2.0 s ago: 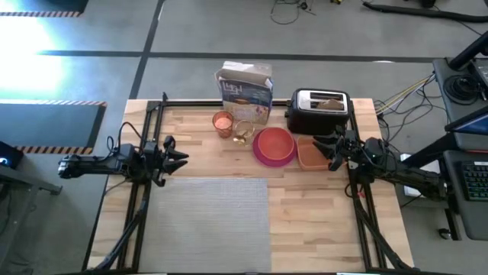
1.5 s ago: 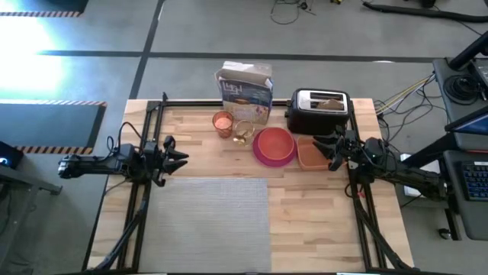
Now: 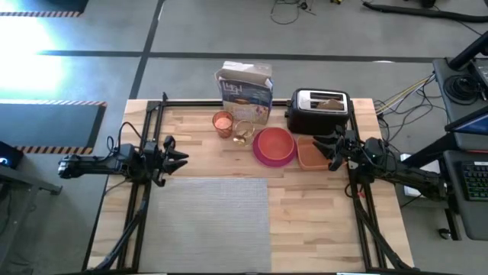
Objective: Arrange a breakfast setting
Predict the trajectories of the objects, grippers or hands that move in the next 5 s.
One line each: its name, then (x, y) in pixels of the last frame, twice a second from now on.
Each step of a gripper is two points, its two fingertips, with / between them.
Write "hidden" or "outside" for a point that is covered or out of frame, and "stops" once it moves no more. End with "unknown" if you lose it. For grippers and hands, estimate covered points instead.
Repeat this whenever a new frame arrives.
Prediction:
robot's left gripper: (189, 157)/(187, 161) (189, 157)/(187, 161) (189, 157)/(187, 161) (189, 157)/(187, 161) (186, 153)/(185, 158) (186, 152)/(185, 156) (195, 150)/(194, 154) (213, 155)/(212, 160) (235, 160)/(235, 165) (245, 167)/(245, 172) (254, 163)/(254, 169)

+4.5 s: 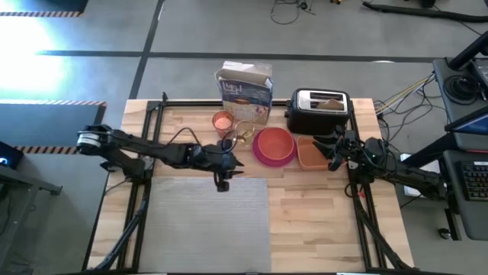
red bowl: (275, 144) (275, 144) (275, 144) (275, 144) (275, 144) (272, 143) (269, 143) (265, 144) (258, 148) (230, 167) (220, 176)
robot's left gripper: (245, 167)/(245, 172) (254, 163)/(254, 169) (267, 160)/(265, 172) (272, 156)/(270, 167) (271, 153)/(269, 163) (268, 153)/(266, 160) (265, 158)/(264, 162) (266, 157)/(266, 157) (265, 172)/(265, 172) (235, 188)/(235, 188) (227, 199)/(227, 199)

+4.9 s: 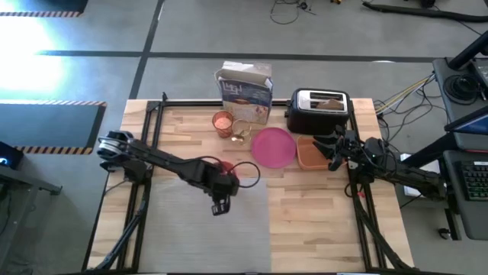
red bowl: (219, 176) (226, 180) (214, 192) (194, 208) (180, 220) (183, 220) (198, 217) (224, 212) (235, 209) (235, 213) (234, 214)
robot's left gripper: (226, 196)/(226, 196) (229, 198)/(229, 198) (218, 213)/(218, 213) (194, 235)/(194, 236) (184, 243)/(184, 243) (183, 244)/(183, 245) (205, 236)/(205, 237) (225, 234)/(225, 234) (232, 225)/(231, 228) (238, 224)/(235, 234) (264, 192)/(261, 202)

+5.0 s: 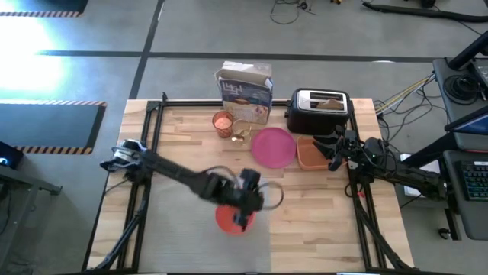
pink plate: (273, 147) (273, 147) (273, 147) (272, 142) (273, 145) (276, 151) (274, 156) (253, 168) (221, 182) (189, 196) (190, 215)
robot's left gripper: (264, 192)/(261, 202) (271, 166)/(270, 174) (272, 161)/(271, 168) (269, 159)/(269, 160) (272, 162)/(272, 162) (272, 170)/(272, 170) (274, 176)/(274, 176) (252, 191)/(252, 191) (206, 199)/(206, 199) (187, 219)/(187, 219) (189, 242)/(189, 244)

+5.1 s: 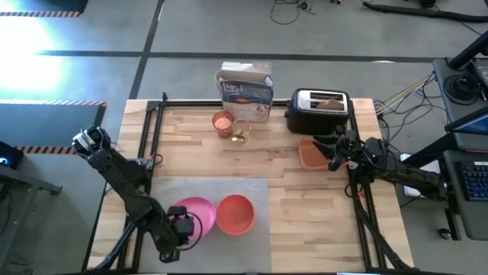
red bowl: (234, 214) (234, 214) (234, 214) (234, 214) (234, 214) (234, 214) (236, 215) (243, 213) (249, 194) (256, 189) (255, 188)
pink plate: (192, 219) (191, 225) (191, 226) (191, 228) (191, 228) (191, 228) (193, 227) (199, 222) (207, 201) (213, 190) (213, 190)
gray placemat: (206, 227) (206, 227) (206, 227) (206, 227) (206, 227) (206, 227) (207, 227) (214, 221) (223, 204) (230, 197) (230, 197)
robot's left gripper: (188, 243)/(188, 245) (187, 247)/(187, 250) (190, 243)/(189, 248) (199, 219)/(199, 219) (208, 193)/(208, 193) (210, 195)/(210, 195) (212, 195)/(212, 195) (221, 194)/(221, 194) (229, 171)/(229, 171) (238, 166)/(238, 166) (235, 160)/(235, 160)

